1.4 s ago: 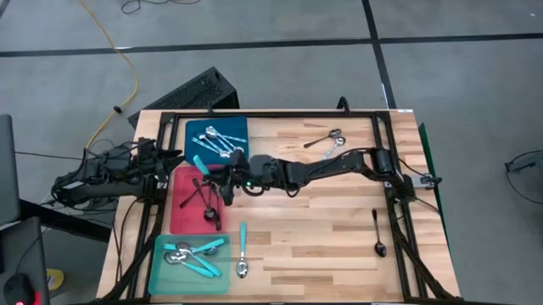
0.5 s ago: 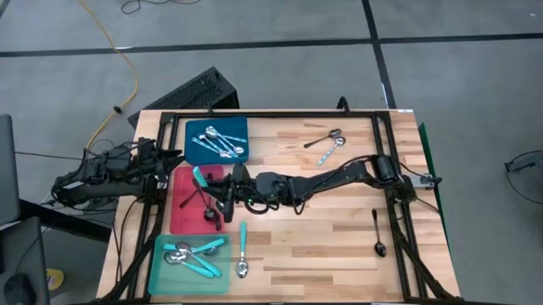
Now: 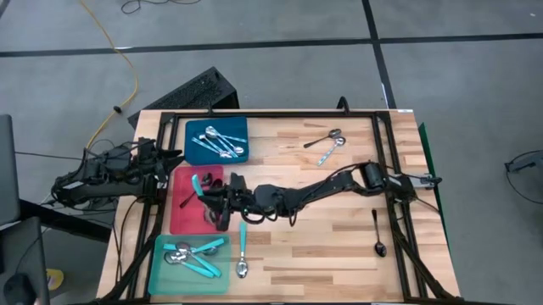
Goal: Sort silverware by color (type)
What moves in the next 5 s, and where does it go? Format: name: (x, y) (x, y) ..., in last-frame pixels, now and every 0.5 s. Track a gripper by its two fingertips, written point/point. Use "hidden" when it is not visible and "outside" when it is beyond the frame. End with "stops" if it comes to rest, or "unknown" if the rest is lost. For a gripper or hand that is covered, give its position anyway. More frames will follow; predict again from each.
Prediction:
teal-handled spoon: (204, 200) (200, 205) (197, 211) (196, 213) (196, 222) (195, 233) (188, 249) (190, 257) (191, 261) stops
robot's right gripper: (198, 197)/(199, 194) (189, 209)/(190, 206) (189, 208)/(190, 205) (189, 210)/(190, 207) (191, 220)/(192, 216) (187, 230)/(188, 227) (181, 246)/(181, 243) (187, 260)/(188, 257) (187, 264)/(187, 260) stops

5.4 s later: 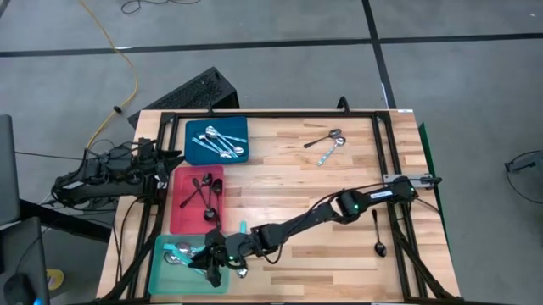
robot's right gripper: (188, 265)/(189, 262) (189, 259)/(190, 255) (188, 256)/(189, 252) (190, 254)/(191, 251) (188, 255)/(189, 251) (190, 257)/(192, 252) (191, 257)/(193, 251) (184, 250)/(185, 244) (177, 233)/(179, 227) (207, 216)/(210, 210) (233, 238)/(237, 232)

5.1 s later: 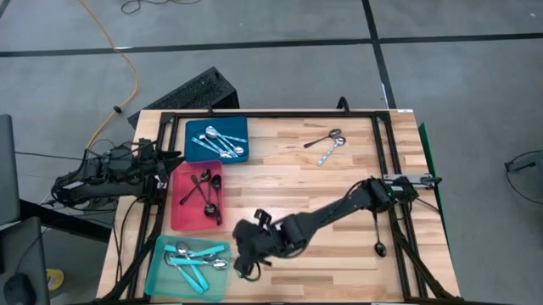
robot's left gripper: (181, 153)/(185, 158) (181, 153)/(185, 157) (181, 153)/(185, 157) (181, 153)/(185, 157) (180, 151)/(184, 155) (177, 147)/(181, 149) stops
robot's right gripper: (236, 243)/(238, 237) (236, 245)/(239, 233) (242, 245)/(242, 231) (243, 248)/(241, 234) (252, 238)/(248, 225) (254, 232)/(245, 223) (249, 236)/(239, 229) (247, 242)/(237, 236) (248, 246)/(239, 240) (249, 244)/(245, 241) (254, 243)/(252, 240)

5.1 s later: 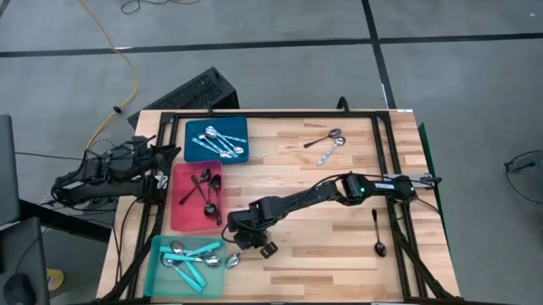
teal-handled spoon: (248, 247) (252, 246) (258, 242) (259, 239) (260, 237) (258, 212) (246, 210) (240, 207) (228, 201) (212, 198) (202, 201)
robot's right gripper: (256, 243)/(254, 239) (264, 242)/(263, 239) (271, 240)/(270, 237) (271, 236)/(271, 232) (270, 230)/(270, 227) (264, 209)/(264, 206) (257, 207)/(256, 203) (245, 209)/(245, 205) (238, 201)/(238, 197) (219, 202)/(219, 198) (210, 204)/(210, 199)

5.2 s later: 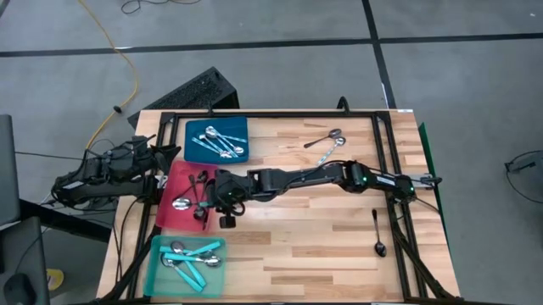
teal-handled spoon: (199, 203) (187, 207) (182, 224) (181, 225) (181, 239) (187, 247) (188, 251) (190, 254) (191, 257) (187, 255) (190, 235)
robot's right gripper: (207, 206)/(207, 202) (189, 210)/(189, 205) (182, 226)/(182, 221) (180, 228)/(180, 223) (181, 241)/(181, 236) (186, 249)/(187, 245) (189, 257)/(189, 253) (192, 260)/(192, 256) (193, 263)/(193, 260) (192, 260)/(192, 257) (191, 239)/(192, 236)

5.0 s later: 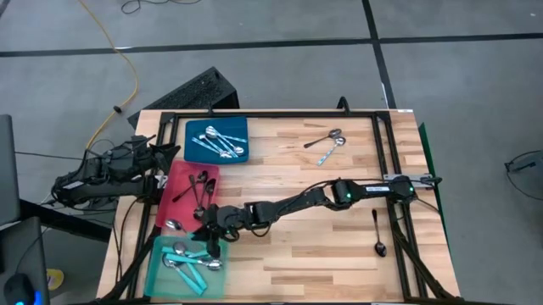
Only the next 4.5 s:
teal-handled spoon: (190, 235) (187, 245) (191, 251) stops
robot's right gripper: (191, 239)/(192, 236) (190, 242)/(190, 239) (195, 255)/(195, 252) (197, 258)/(197, 254) (197, 257)/(198, 253) (197, 258)/(198, 251) (189, 248)/(190, 239) (188, 227)/(190, 220) (232, 187)/(235, 181) (284, 163)/(288, 158)

